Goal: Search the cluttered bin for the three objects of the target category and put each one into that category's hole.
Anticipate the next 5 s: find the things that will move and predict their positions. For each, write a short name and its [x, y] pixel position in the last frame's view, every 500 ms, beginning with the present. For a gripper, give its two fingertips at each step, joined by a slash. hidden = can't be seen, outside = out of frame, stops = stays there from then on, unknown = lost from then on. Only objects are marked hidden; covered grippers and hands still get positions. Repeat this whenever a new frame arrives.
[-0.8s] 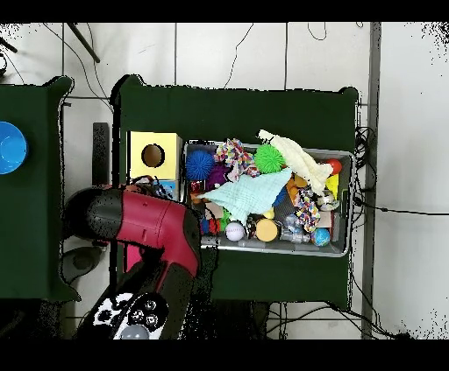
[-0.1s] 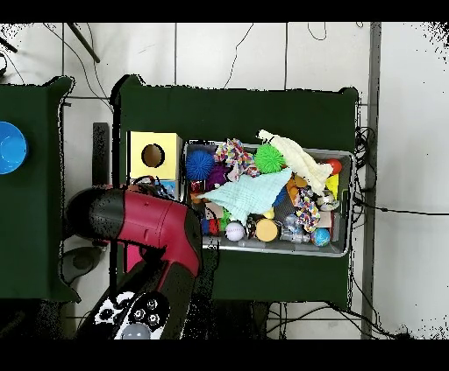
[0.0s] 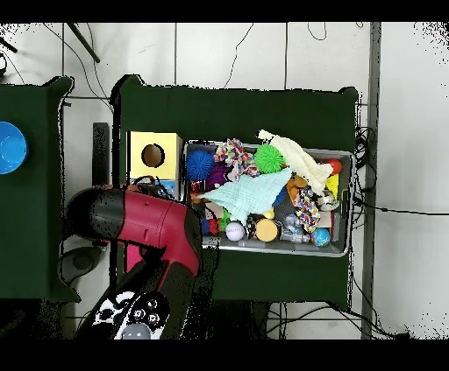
gripper: [168, 191]/[171, 196] [167, 192]/[170, 197] [166, 195]/[169, 199] [165, 196]/[168, 201] [157, 194]/[160, 199] [151, 192]/[154, 196] [151, 192]/[154, 196] [152, 192]/[155, 196] [153, 192]/[156, 196] [157, 193]/[160, 198] [160, 193]/[163, 197]

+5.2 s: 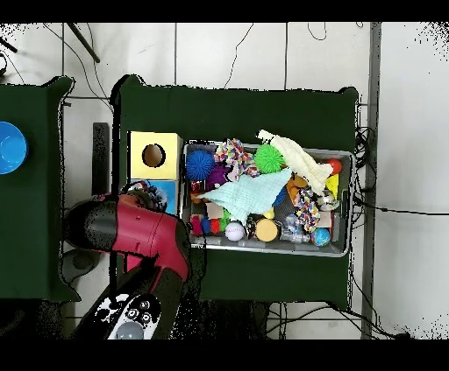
gripper: [161, 192]/[163, 197] [159, 192]/[162, 197] [157, 188]/[165, 201] [166, 189]/[174, 202] [168, 188]/[176, 201] [169, 184]/[176, 197] [203, 171]/[209, 186] [237, 174]/[242, 189] [244, 178]/[249, 193] [254, 182]/[260, 196] [298, 183]/[303, 198]

